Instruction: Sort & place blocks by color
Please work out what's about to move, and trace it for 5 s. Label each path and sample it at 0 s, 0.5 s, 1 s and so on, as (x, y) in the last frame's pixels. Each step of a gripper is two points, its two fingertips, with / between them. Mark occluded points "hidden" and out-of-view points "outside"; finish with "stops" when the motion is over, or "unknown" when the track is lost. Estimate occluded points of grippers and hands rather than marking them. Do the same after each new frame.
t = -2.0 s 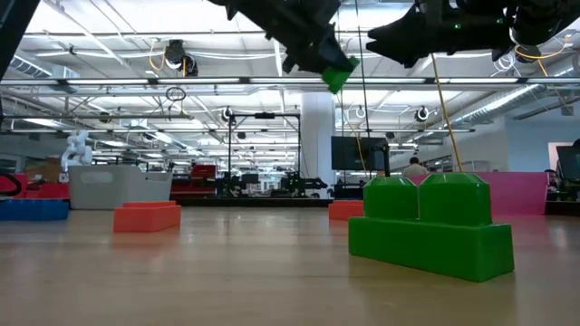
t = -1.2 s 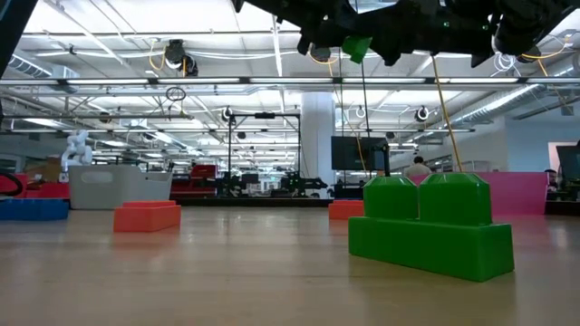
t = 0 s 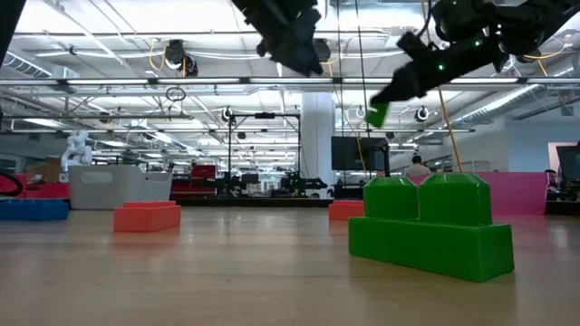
small green block: (378, 110) (417, 139) hidden hidden hidden hidden hidden hidden hidden hidden hidden
robot's left gripper: (309, 75)/(320, 73) (277, 113)/(288, 117) (271, 119)/(281, 123) (312, 115)/(323, 114) (327, 102)/(338, 91) (301, 42)/(308, 32) (267, 52)/(274, 48) (258, 60)/(266, 58) stops
robot's right gripper: (375, 98)/(379, 97) (408, 123)/(417, 120) (390, 115)/(402, 116) (378, 112)/(385, 117) (369, 104)/(376, 108) (348, 152)/(352, 147) (366, 174)/(356, 165) (362, 190)/(351, 180) (355, 191)/(351, 185) (382, 196)/(378, 195) (381, 153)/(373, 153)

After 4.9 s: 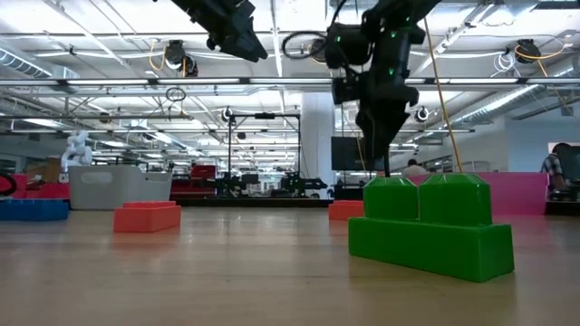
robot's left gripper: (259, 59)/(267, 57) (259, 59)/(267, 57) (259, 59)/(267, 57) (259, 59)/(267, 57) (259, 59)/(267, 57) (259, 59)/(267, 56) (264, 69)/(273, 66) (277, 77)/(285, 73) (276, 81)/(283, 77) (272, 51)/(277, 45) (261, 40)/(265, 33)
robot's right gripper: (380, 154)/(374, 156) (403, 187)/(391, 183) (410, 203)/(398, 197) (412, 206)/(403, 202) (423, 162)/(417, 162) (560, 59)/(555, 71) outside outside outside (421, 82)/(424, 105) (369, 168)/(375, 171)

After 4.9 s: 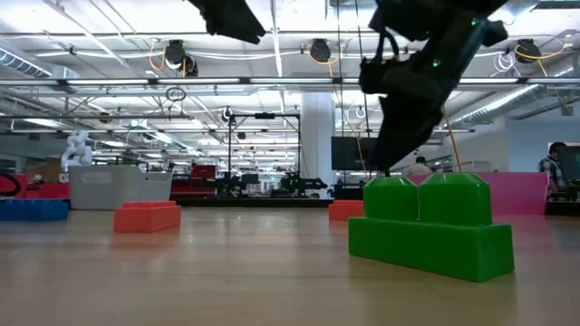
red block: (350, 210) (346, 210) (342, 211) (342, 211) (342, 211) (342, 211) (342, 211) (342, 211) (333, 211) (319, 116) (336, 82)
robot's left gripper: (260, 41)/(265, 34) (264, 35)/(268, 28) (266, 39)/(270, 32) (284, 30)/(288, 20) (283, 32)/(287, 22) (284, 31)/(288, 21) (284, 31)/(288, 21) (284, 32)/(288, 21) (285, 29)/(289, 18) (291, 19)/(295, 12) (318, 35)/(319, 34)
robot's right gripper: (378, 158)/(384, 163) (361, 194)/(367, 192) (356, 175)/(363, 174) (361, 182)/(369, 180) (359, 178)/(369, 179) (358, 183)/(369, 181) (351, 185)/(365, 185) (346, 222)/(360, 216) (359, 223)/(364, 219) (331, 121)/(334, 118) (350, 80)/(352, 77)

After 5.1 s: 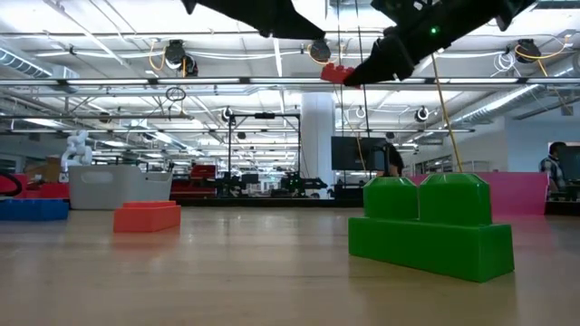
red block: (340, 75) (335, 70) (332, 62) (332, 57) (332, 52) (329, 56) (305, 81) (250, 119) (216, 132) (183, 132) (156, 142)
robot's left gripper: (323, 35)/(324, 36) (330, 49)/(332, 49) (329, 54)/(330, 51) (331, 49)/(332, 47) (328, 54)/(329, 54) (328, 54)/(329, 54) (295, 82)/(301, 85) (232, 117)/(239, 123) (203, 131)/(211, 137) (185, 124)/(195, 127) (151, 140)/(162, 142)
robot's right gripper: (350, 79)/(352, 76) (345, 74)/(348, 71) (341, 65)/(343, 62) (338, 58)/(340, 56) (338, 58)/(340, 56) (338, 58)/(342, 56) (341, 65)/(349, 60) (347, 75)/(355, 66) (354, 79)/(364, 68) stops

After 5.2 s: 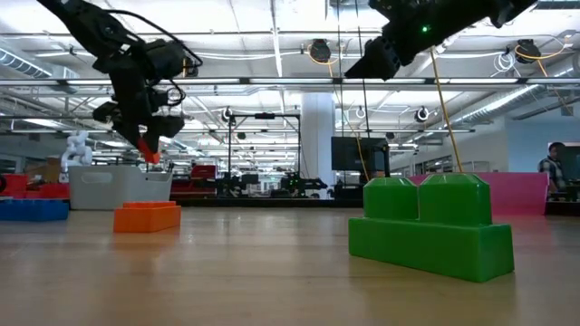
long blue block: (33, 209) (33, 209) (33, 209) (33, 209) (33, 209) (33, 209) (33, 209) (33, 209) (30, 210) (30, 206) (82, 172)
robot's left gripper: (144, 149)/(156, 152) (135, 162)/(156, 168) (194, 120)/(208, 118) (192, 112)/(199, 104) (120, 138)/(123, 133) (53, 167)/(30, 170) (28, 198)/outside (38, 213)/outside (52, 212)/(29, 219) (47, 214)/(27, 218) (133, 172)/(128, 172)
robot's right gripper: (351, 72)/(362, 62) (346, 53)/(358, 44) (347, 52)/(359, 42) (358, 35)/(370, 26) (353, 28)/(360, 25) (353, 27)/(360, 24) (352, 25)/(360, 22) (352, 23)/(360, 21) (352, 24)/(360, 21) (352, 22)/(360, 19) (353, 33)/(360, 33)

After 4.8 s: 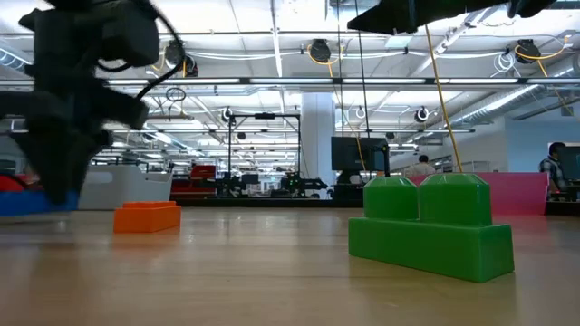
long blue block: (36, 201) (150, 129) (264, 58) (323, 21) (332, 16) (332, 16) (332, 14) (334, 37) (400, 50) (501, 18) hidden
robot's left gripper: (72, 203)/(61, 204) (215, 124)/(214, 120) (292, 33)/(296, 25) (328, 13)/(332, 0) (331, 1)/outside (331, 0)/outside outside (328, 7)/outside (292, 1)/outside (287, 6)/outside (284, 5)/outside
robot's right gripper: (352, 23)/(360, 21) (357, 38)/(359, 43) (360, 24)/(359, 34) (354, 24)/(352, 36) (349, 20)/(345, 36) (346, 2)/(341, 22) (331, 11)/(329, 28) (333, 46)/(332, 50) (398, 61)/(390, 68) outside/(528, 29) outside

